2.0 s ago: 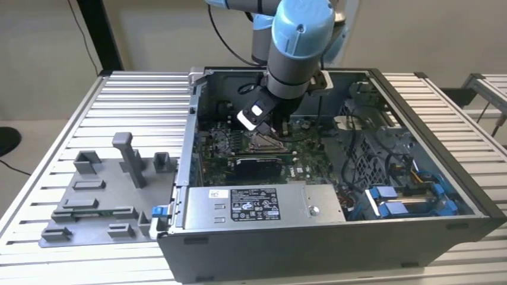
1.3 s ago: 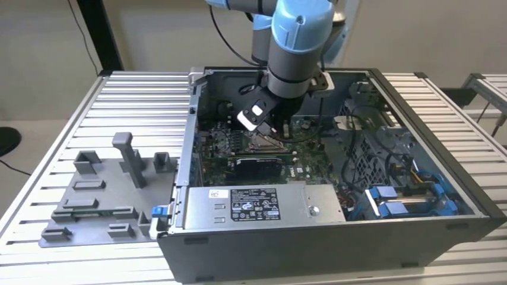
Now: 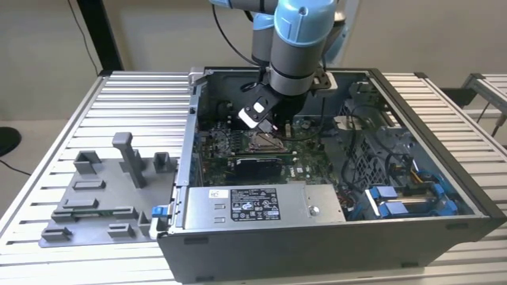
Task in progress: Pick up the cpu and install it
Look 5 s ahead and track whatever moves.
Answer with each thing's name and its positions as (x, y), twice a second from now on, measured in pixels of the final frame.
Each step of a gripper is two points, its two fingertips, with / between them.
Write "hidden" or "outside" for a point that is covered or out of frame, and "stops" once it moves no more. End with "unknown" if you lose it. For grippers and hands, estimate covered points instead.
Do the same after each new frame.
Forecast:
gripper: (276, 137)/(276, 137) (277, 137)/(277, 137) (277, 137)/(277, 137) (278, 137)/(278, 137) (279, 137)/(279, 137) (279, 137)/(279, 137) (280, 133)/(280, 133) (281, 135)/(281, 135) (277, 132)/(277, 132) (271, 131)/(271, 131) (265, 131)/(265, 131)

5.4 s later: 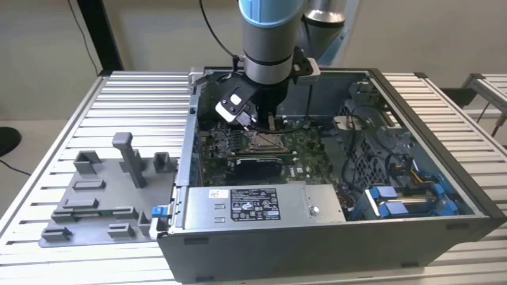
gripper: (263, 131)/(263, 131) (262, 132)/(262, 132) (263, 133)/(263, 133) (262, 134)/(262, 134) (262, 136)/(262, 136) (261, 138)/(261, 138) (260, 138)/(260, 138) (258, 139)/(258, 139) stops

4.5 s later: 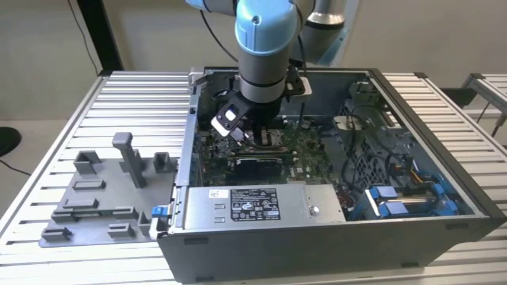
gripper: (257, 141)/(257, 141) (256, 141)/(256, 141) (253, 142)/(253, 142) (249, 143)/(249, 143) (248, 142)/(248, 142) (249, 136)/(249, 136) (249, 130)/(249, 130) (255, 127)/(255, 127) (260, 129)/(260, 129) (260, 132)/(260, 132) (260, 135)/(260, 135)

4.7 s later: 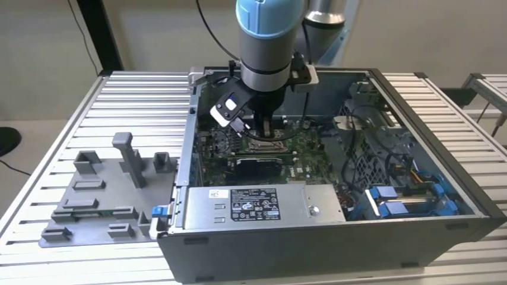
metal CPU socket lever: (251, 131) (251, 131) (251, 133) (251, 135) (250, 136) (250, 138) stops
gripper: (260, 133)/(260, 133) (259, 136)/(259, 136) (255, 138)/(255, 138) (254, 141)/(254, 141) (252, 143)/(252, 143) (250, 145)/(250, 145) stops

